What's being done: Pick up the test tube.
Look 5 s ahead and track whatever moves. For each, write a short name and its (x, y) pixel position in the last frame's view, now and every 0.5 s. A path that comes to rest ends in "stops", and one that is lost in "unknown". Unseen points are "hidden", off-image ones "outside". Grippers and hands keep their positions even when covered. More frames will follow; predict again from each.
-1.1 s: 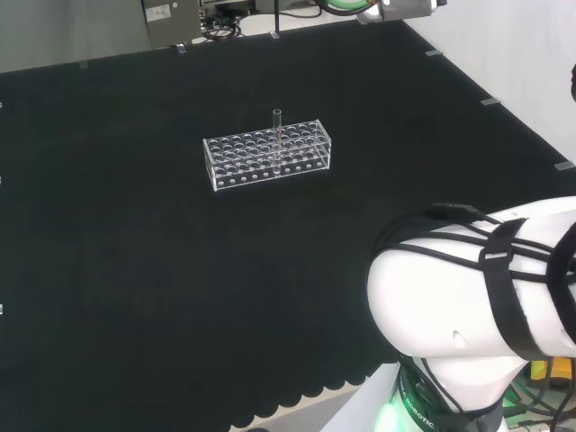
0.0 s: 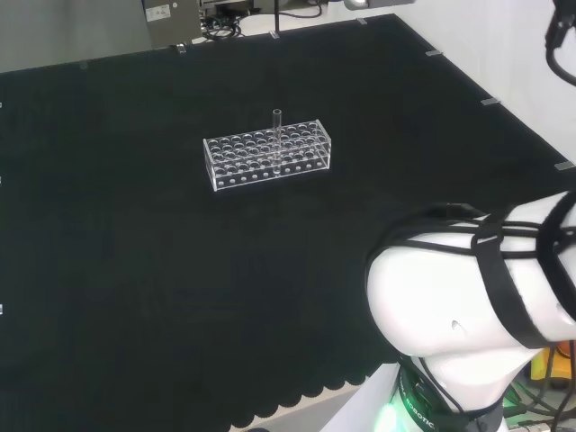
robot's hand: outside outside outside (278, 42) (281, 83) (285, 109) (286, 118) (288, 123) (285, 125) (280, 125) (272, 125)

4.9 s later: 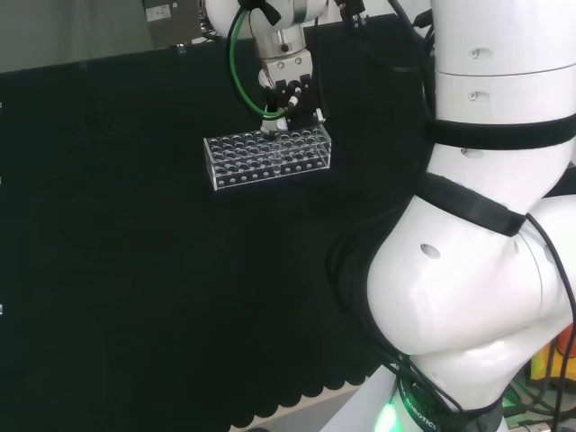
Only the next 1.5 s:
clear glass test tube: (277, 142) (276, 136) (276, 127) (276, 119)
robot's hand: (273, 125) (268, 117) (269, 111) (270, 91)

